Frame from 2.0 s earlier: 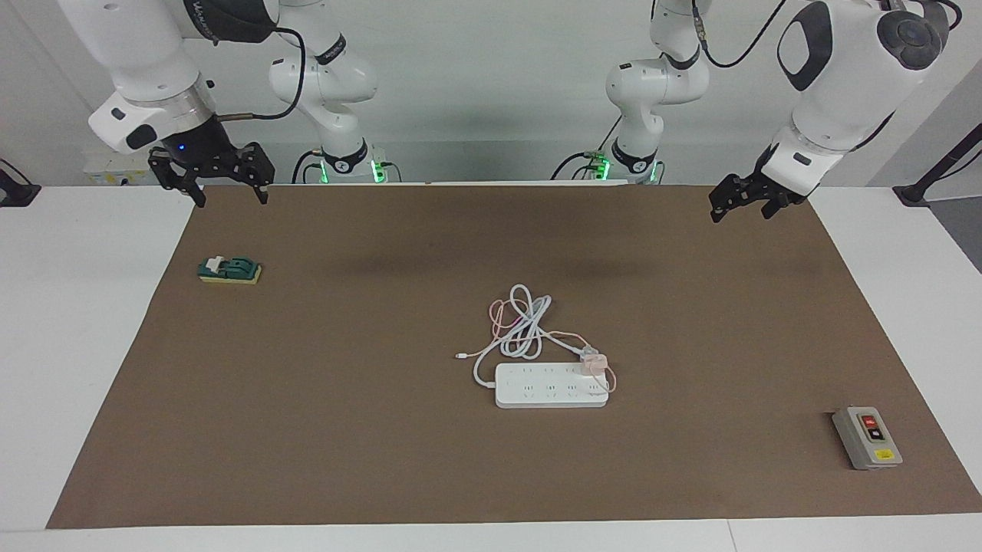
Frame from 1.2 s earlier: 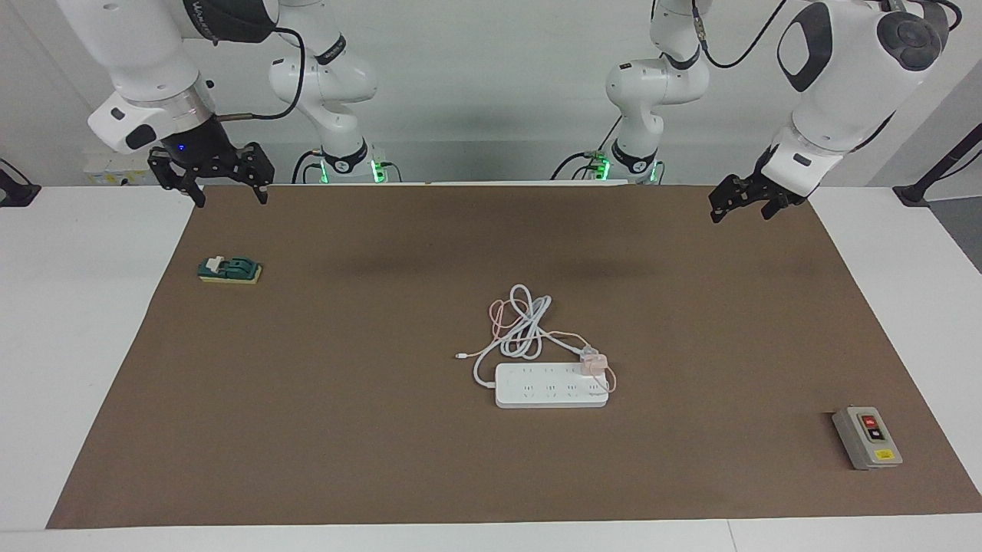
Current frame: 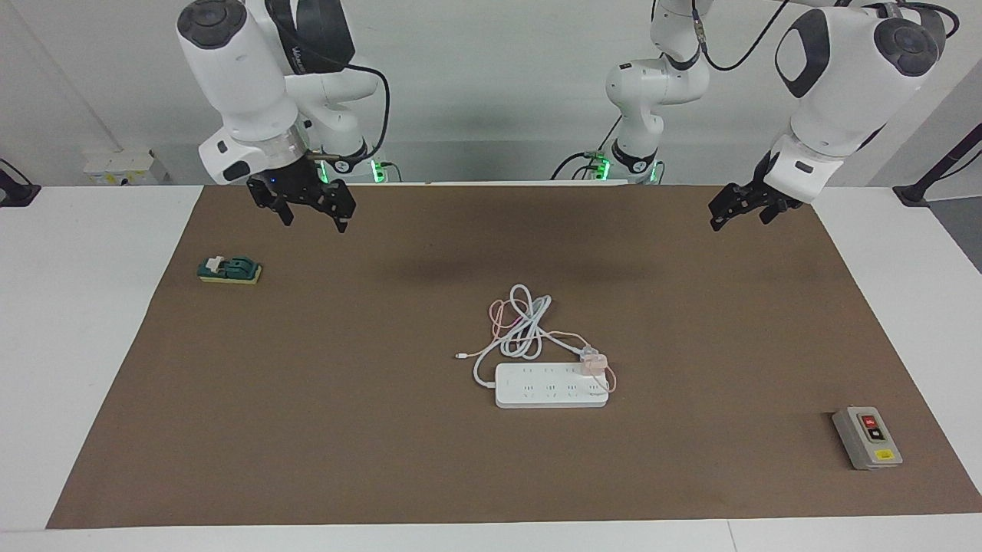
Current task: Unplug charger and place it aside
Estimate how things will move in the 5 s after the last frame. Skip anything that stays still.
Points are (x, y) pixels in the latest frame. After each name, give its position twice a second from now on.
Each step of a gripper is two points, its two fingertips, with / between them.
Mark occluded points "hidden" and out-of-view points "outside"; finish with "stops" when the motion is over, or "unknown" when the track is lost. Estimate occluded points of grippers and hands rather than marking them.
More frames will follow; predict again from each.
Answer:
robot's left gripper: (717, 229)/(762, 222) (721, 231)/(765, 221) (701, 274)/(729, 246) (665, 344)/(669, 302) (635, 382)/(626, 339) (613, 383)/(604, 343) (605, 379)/(599, 348) (604, 380)/(597, 350) (598, 375)/(595, 360) stops
robot's right gripper: (313, 233)/(360, 242) (394, 264)/(430, 284) (417, 273)/(449, 295) (438, 277)/(464, 304) (505, 319)/(519, 354) (518, 351)/(527, 389) (510, 362)/(518, 402) stops

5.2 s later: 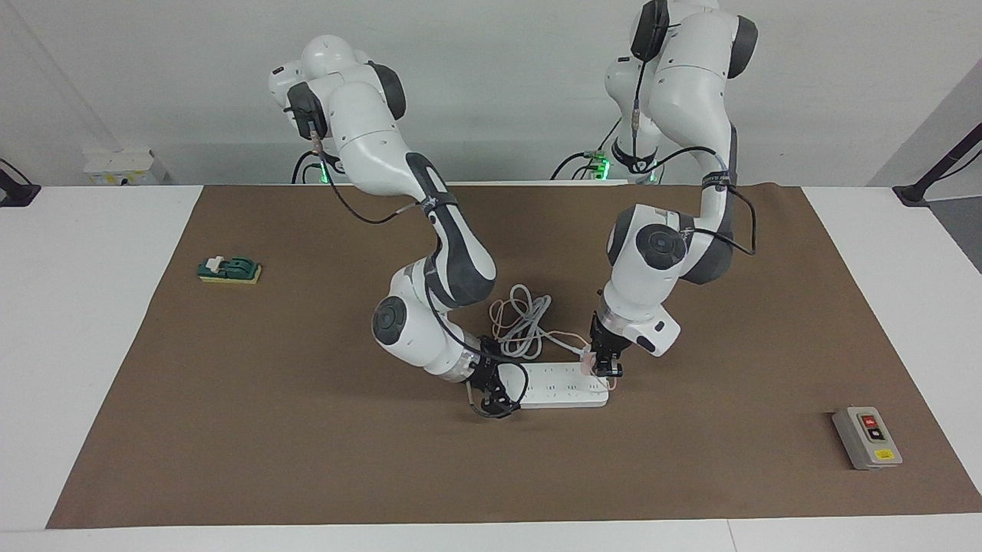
pink charger with cable: (594, 363) (687, 331) (766, 303) (788, 297) (772, 292) (737, 294) (723, 296) stops
robot's left gripper: (601, 371)/(598, 358) (691, 339)/(689, 325) (781, 311)/(782, 297) (792, 301)/(797, 291) (761, 297)/(771, 291) (740, 303)/(770, 287) (749, 290)/(786, 276) (747, 245)/(791, 237) (726, 226)/(771, 221) (727, 232)/(772, 227) (727, 233)/(773, 229)
robot's right gripper: (508, 367)/(516, 405) (508, 367)/(516, 405) (510, 366)/(517, 405) (521, 352)/(529, 394) (493, 326)/(501, 370) (427, 284)/(444, 323) (347, 271)/(377, 300) (260, 267)/(307, 280) (195, 243)/(257, 243) (174, 204)/(234, 203) (187, 194)/(245, 192)

